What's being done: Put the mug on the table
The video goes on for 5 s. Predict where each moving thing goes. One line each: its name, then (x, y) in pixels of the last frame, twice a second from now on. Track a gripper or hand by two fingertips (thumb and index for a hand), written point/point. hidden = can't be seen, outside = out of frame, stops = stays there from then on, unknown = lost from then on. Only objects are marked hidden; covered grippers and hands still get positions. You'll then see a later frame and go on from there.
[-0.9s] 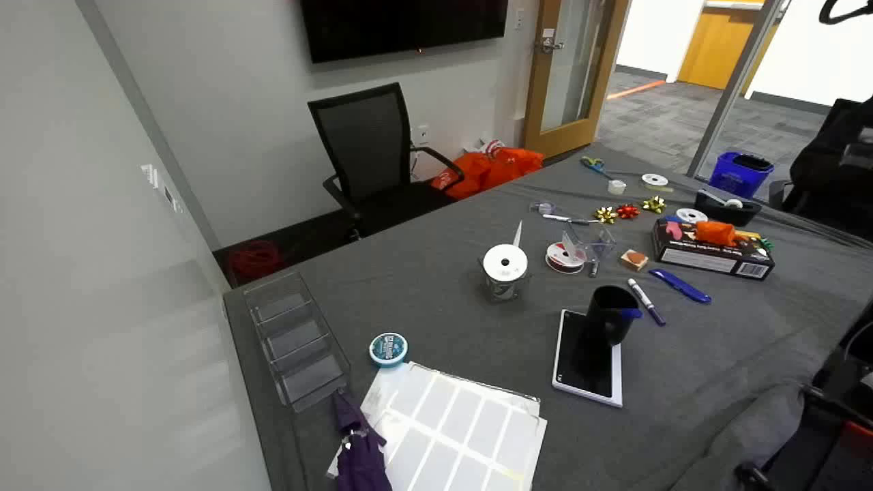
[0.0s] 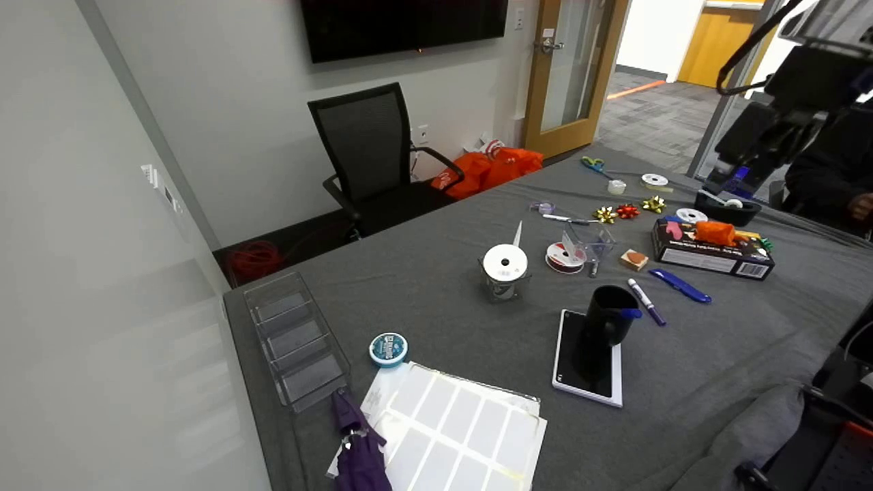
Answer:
human hand: (862, 202)/(854, 214) (854, 210)/(844, 225) (851, 216)/(843, 229) (845, 211)/(835, 223) outside outside outside (829, 177)/(818, 195) (823, 181)/(812, 197) (821, 179)/(811, 193) (833, 168)/(822, 179)
gripper: (744, 186)/(713, 188) (698, 208)/(662, 205) (684, 216)/(644, 216) (701, 240)/(660, 247) (703, 243)/(662, 254) (696, 263)/(656, 273) (669, 279)/(630, 284) (654, 286)/(616, 291) (639, 296)/(612, 300) (625, 303)/(618, 305) (622, 303)/(620, 304)

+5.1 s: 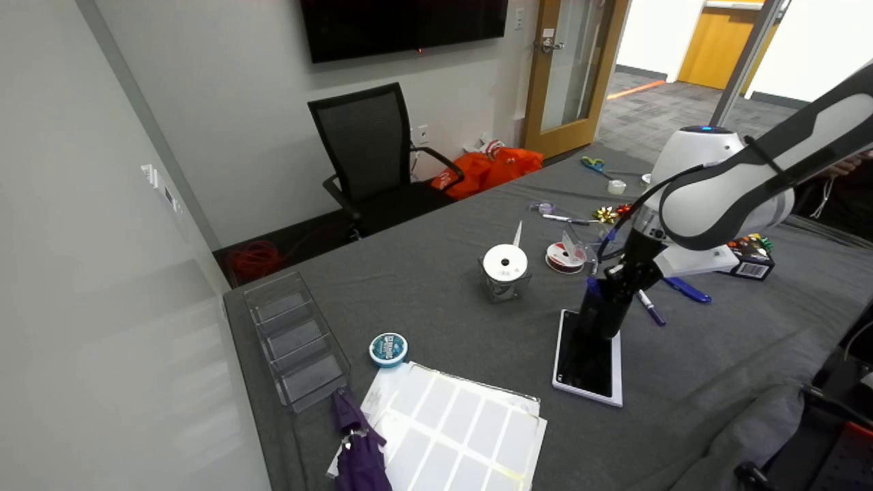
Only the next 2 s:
black mug with blue handle: (604, 308) (623, 303) (669, 303) (706, 321) (708, 327)
human hand: (838, 164)/(827, 175) (859, 155)/(848, 166) outside outside outside
gripper: (621, 303)/(619, 303) (635, 296)/(632, 297) (683, 290)/(681, 291) (718, 308)/(717, 310) (716, 301)/(711, 307)

